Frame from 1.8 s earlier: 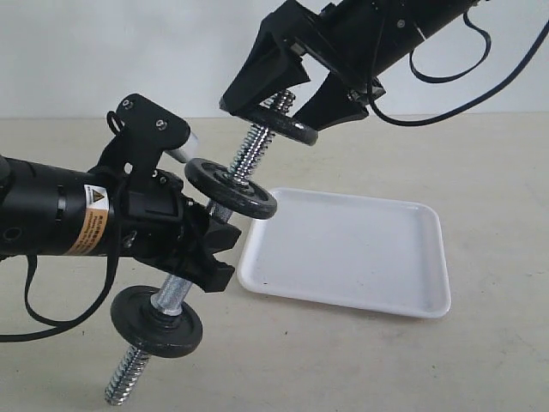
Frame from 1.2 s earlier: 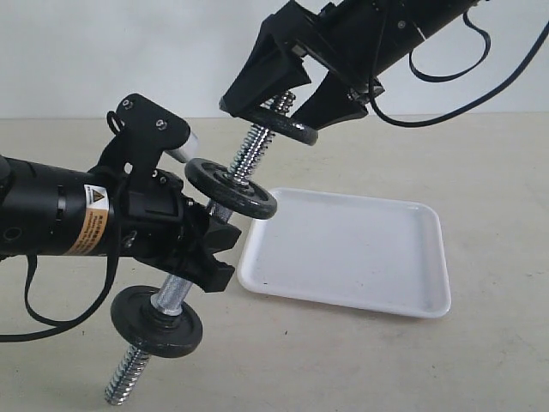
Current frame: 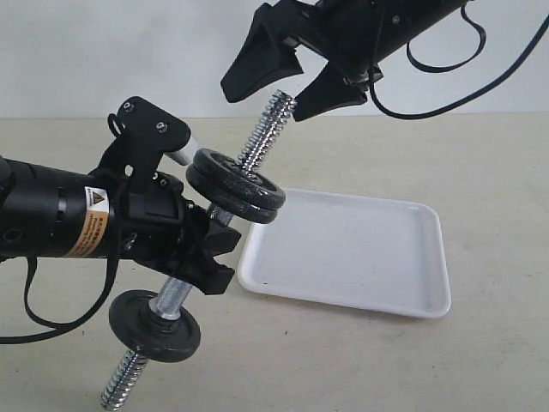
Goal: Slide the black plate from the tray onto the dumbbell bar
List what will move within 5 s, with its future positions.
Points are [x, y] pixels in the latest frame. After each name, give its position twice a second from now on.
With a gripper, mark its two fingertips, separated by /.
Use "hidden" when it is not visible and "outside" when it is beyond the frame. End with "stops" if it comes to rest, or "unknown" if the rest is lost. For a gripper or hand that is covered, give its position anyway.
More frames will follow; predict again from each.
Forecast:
black weight plate: [239, 179] [241, 188] [226, 187] [212, 187] [198, 187] [185, 195] [172, 206] [172, 213] [174, 220] stops
chrome dumbbell bar with plates: [195, 254] [187, 264] [175, 264] [163, 263] [151, 260] [136, 265] [121, 272] [121, 273] [125, 272] stops
robot's left gripper: [220, 218]/[237, 231] [216, 222]/[232, 235] [209, 219]/[226, 232] [182, 218]/[200, 230] [170, 215]/[189, 226] [160, 229]/[179, 239] [143, 234]/[162, 244] [137, 234]/[155, 242] [141, 247]/[159, 256] [141, 247]/[159, 255] [120, 246]/[155, 264]
robot's right gripper: [227, 93]/[290, 114] [270, 120]/[336, 120] [302, 64]/[375, 55] [340, 94]/[415, 75] [348, 110]/[423, 90] [350, 117]/[426, 97] [355, 127]/[431, 108] [350, 136]/[427, 120] stops

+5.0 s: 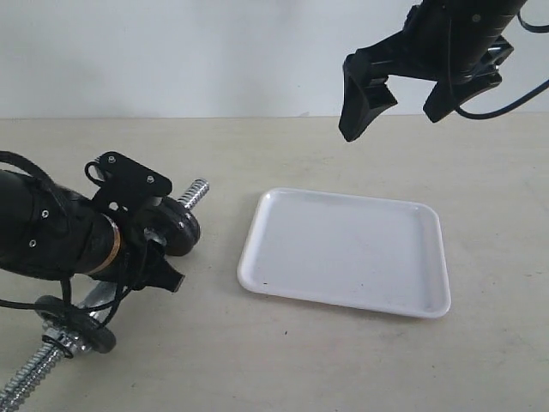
black weight plate: [174, 223] [190, 211] [201, 198] [215, 188] [222, 187] [224, 188] [226, 188] stops
chrome dumbbell bar with plates: [125, 275] [146, 263] [164, 249] [182, 237] [188, 235] [190, 235] [192, 235] stops
robot's left gripper: [120, 246]/[155, 264] [140, 261]/[158, 268] [163, 242]/[181, 246] [186, 231]/[203, 235] [192, 205]/[235, 216] [187, 155]/[232, 161] [88, 40]/[137, 51] outside/[3, 16] outside outside outside
robot's right gripper: [347, 135]/[424, 121] [345, 134]/[423, 121] [344, 133]/[421, 120] [354, 131]/[412, 120] [357, 132]/[410, 120] [355, 127]/[408, 115] [378, 129]/[390, 126] [390, 5]/[391, 5] outside stops

